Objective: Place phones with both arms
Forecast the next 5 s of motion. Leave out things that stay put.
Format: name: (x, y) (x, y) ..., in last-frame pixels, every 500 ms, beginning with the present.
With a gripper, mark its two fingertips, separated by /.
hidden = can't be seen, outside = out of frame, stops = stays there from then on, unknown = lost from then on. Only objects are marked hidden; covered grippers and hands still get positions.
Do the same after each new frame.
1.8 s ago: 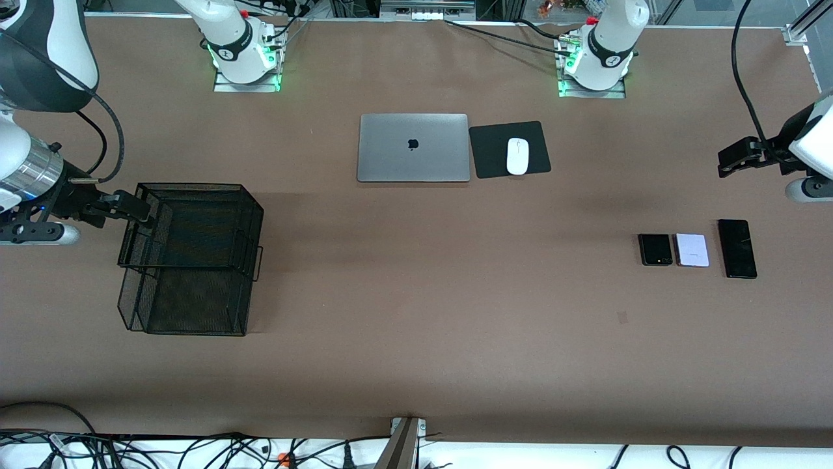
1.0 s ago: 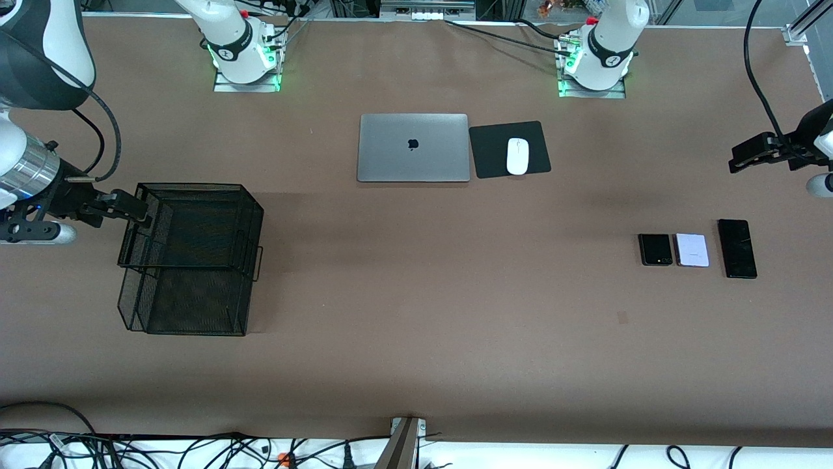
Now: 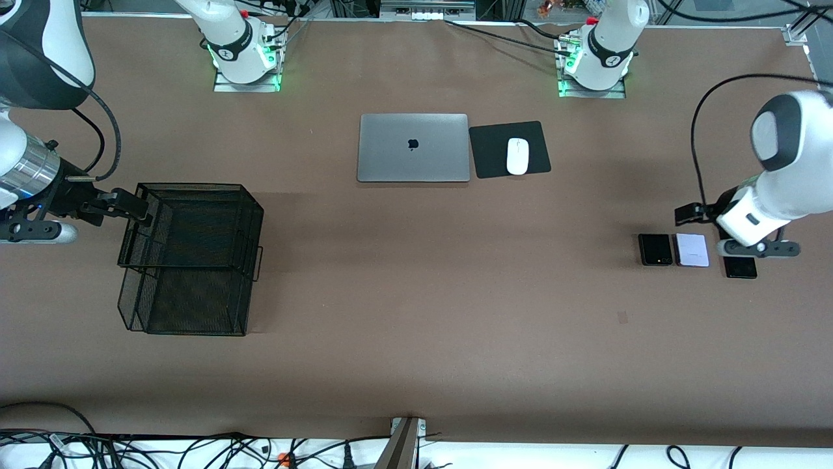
small black folded phone: (655, 249) (655, 249) (655, 249) (655, 249) (655, 249) (654, 252) (653, 256) (616, 256) (533, 250) (450, 245) (399, 235)
robot's left gripper: (678, 222)/(719, 223) (664, 247)/(701, 250) (649, 254)/(683, 256) (644, 252)/(678, 254) (639, 252)/(672, 253) (639, 254)/(668, 254) (639, 255)/(667, 255) (618, 268)/(647, 266) (498, 261)/(527, 255) (421, 258)/(450, 253) (369, 232)/(397, 231)

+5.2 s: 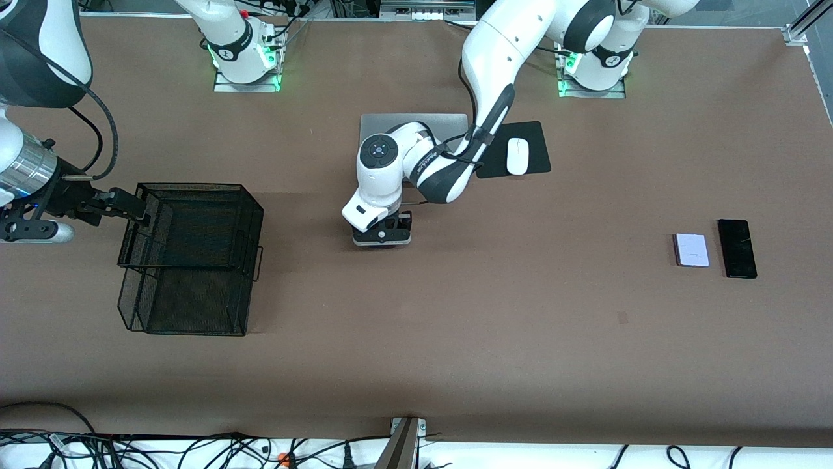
small black folded phone: (387, 229) (393, 254) stops
robot's left gripper: (367, 235)/(395, 234) (379, 259)/(406, 257) (376, 263)/(409, 257) (382, 273)/(416, 260) (451, 267)/(488, 255) (571, 263)/(612, 262) (677, 254)/(720, 261) (700, 247)/(739, 250) (684, 245)/(719, 245) (678, 249)/(710, 249) (673, 252)/(704, 252)
robot's right gripper: (100, 223)/(145, 223) (95, 223)/(140, 225) (99, 225)/(143, 227) (106, 227)/(149, 228) (192, 215)/(234, 221) (325, 229)/(364, 231) (359, 240)/(395, 237) (369, 251)/(403, 246) (376, 251)/(409, 246) stops

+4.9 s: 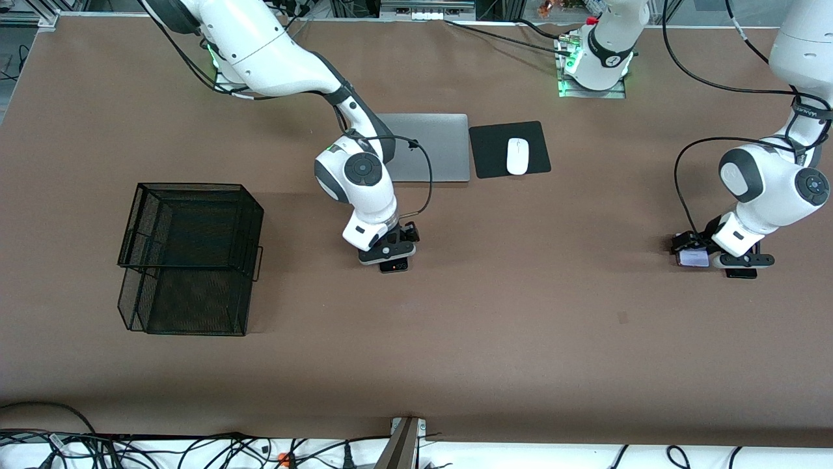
small black folded phone: (392, 255) (392, 256) (383, 259) (274, 247) (165, 235) (159, 221) (159, 220) (162, 223) stops
lavender folded phone: (691, 250) (691, 250) (690, 251) (669, 259) (649, 267) (549, 252) (463, 241) (425, 248) (395, 257) stops
robot's left gripper: (674, 252)/(706, 252) (672, 252)/(703, 252) (676, 253)/(703, 253) (683, 259)/(710, 258) (637, 271)/(665, 268) (536, 257)/(565, 250) (432, 240)/(461, 232) (383, 250)/(413, 246) (381, 259)/(409, 256) (377, 269)/(409, 262) (387, 275)/(419, 260)
robot's right gripper: (375, 255)/(408, 249) (375, 255)/(407, 248) (374, 260)/(401, 255) (281, 262)/(316, 261) (143, 231)/(182, 228) (143, 217)/(176, 216) (143, 215)/(174, 215) (147, 219)/(179, 220) (134, 223)/(172, 225) (115, 220)/(157, 222) (129, 220)/(172, 219)

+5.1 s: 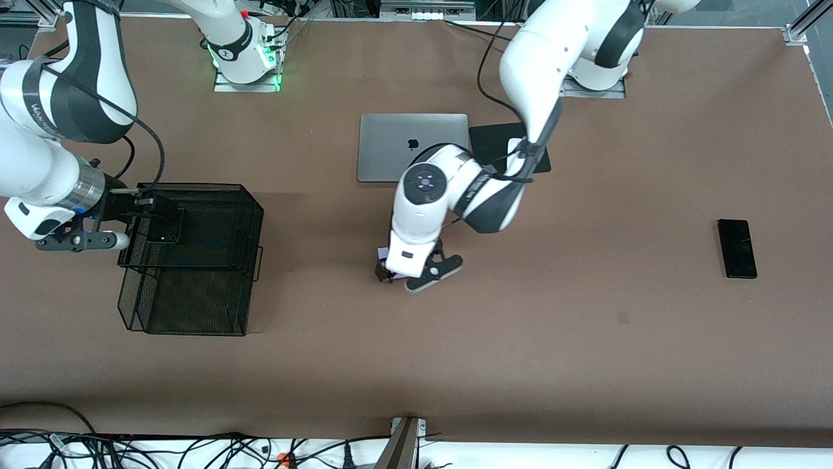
lavender folded phone: (394, 262) (394, 262) (394, 262) (394, 262) (394, 262) (394, 262) (396, 263) (336, 265) (213, 274) (158, 286) (173, 292)
robot's left gripper: (390, 279)/(423, 262) (474, 272)/(510, 258) (589, 273)/(628, 273) (694, 282)/(736, 292) (732, 265)/(770, 269) (722, 255)/(755, 255) (727, 251)/(760, 249) (722, 250)/(755, 248) (719, 250)/(751, 248) stops
robot's right gripper: (133, 220)/(176, 219) (246, 220)/(288, 215) (343, 248)/(381, 243) (367, 262)/(402, 257) (375, 263)/(409, 258) (377, 263)/(411, 258) (382, 266)/(410, 261) (333, 268)/(366, 264) (181, 271)/(220, 266) (144, 289)/(179, 284) (164, 293)/(196, 291)

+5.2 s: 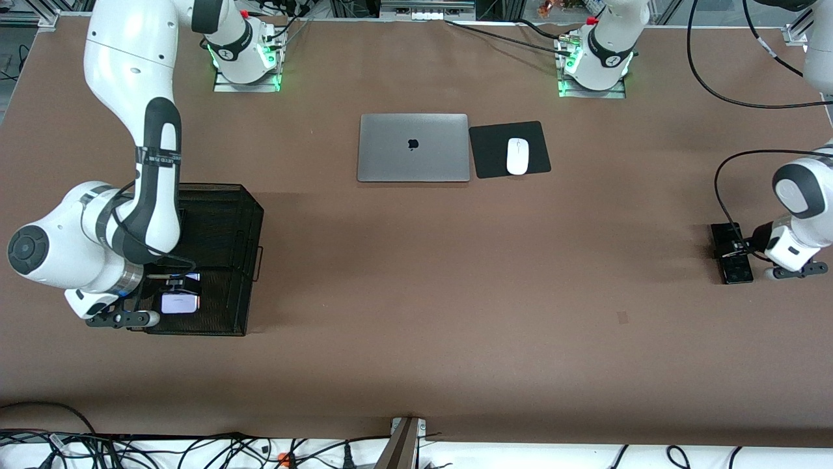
long black smartphone: (731, 253) (683, 274) (579, 263) (489, 249) (419, 244) (392, 249) (393, 257) stops
robot's left gripper: (717, 255)/(743, 251) (671, 276)/(698, 270) (554, 266)/(582, 255) (474, 247)/(503, 239) (392, 236)/(421, 236) (379, 251)/(407, 252) (379, 257)/(406, 255) (375, 265)/(409, 259) (463, 285)/(500, 270) (614, 265)/(659, 258) (677, 223)/(727, 221)
robot's right gripper: (168, 292)/(198, 292) (170, 290)/(200, 290) (161, 290)/(194, 290) (141, 271)/(176, 269) (154, 256)/(193, 256) (137, 256)/(177, 259) (142, 255)/(183, 257) (151, 254)/(191, 256) (243, 244)/(286, 245) (368, 253)/(406, 254) (369, 258)/(404, 256)

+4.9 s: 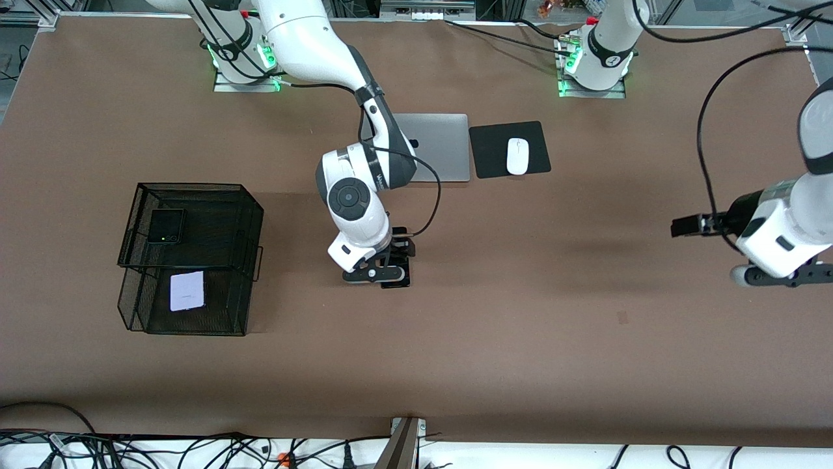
long black smartphone: (393, 257) (393, 257) (393, 257) (357, 257) (280, 257) (207, 254) (194, 220) (190, 219) (196, 227) (202, 231) (202, 232)
robot's left gripper: (675, 229)/(724, 227) (671, 182)/(722, 184) (672, 167)/(722, 173) (677, 167)/(727, 172) (685, 166)/(735, 171) (687, 164)/(737, 169) (693, 165)/(744, 169) stops
robot's right gripper: (368, 259)/(404, 257) (375, 252)/(409, 249) (376, 250)/(410, 246) (380, 254)/(408, 251) (328, 271)/(359, 270) (184, 242)/(221, 238) (183, 212)/(217, 210) (176, 210)/(209, 211) (189, 216)/(218, 219) (196, 221)/(225, 223) (194, 227)/(225, 229)

